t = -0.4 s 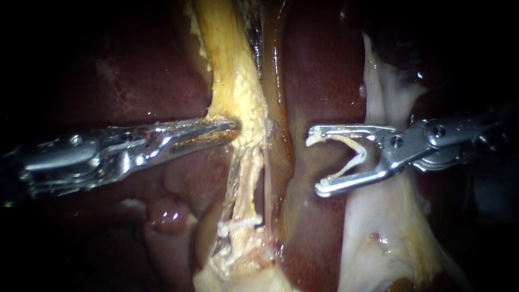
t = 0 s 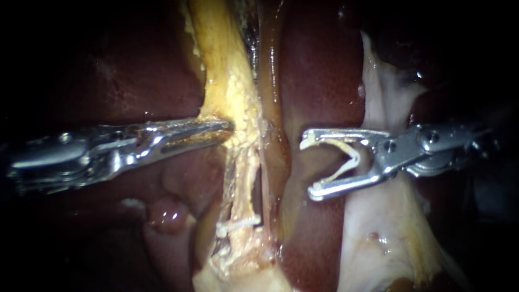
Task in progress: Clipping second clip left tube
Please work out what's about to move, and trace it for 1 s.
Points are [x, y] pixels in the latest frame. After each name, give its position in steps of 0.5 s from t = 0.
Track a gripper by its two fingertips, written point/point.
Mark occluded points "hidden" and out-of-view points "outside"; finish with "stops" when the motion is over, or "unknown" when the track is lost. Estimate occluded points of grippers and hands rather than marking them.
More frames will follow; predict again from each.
white surgical clip: [333, 158] [277, 200] [255, 205]
yellow gallbladder with ducts: [232, 113] [212, 113] [207, 115]
left gripper: [234, 124]/[232, 132] [199, 123]/[196, 133] [196, 127]/[194, 137]
right gripper: [302, 134]/[310, 195] [250, 178]/[255, 230] [233, 184]/[234, 234]

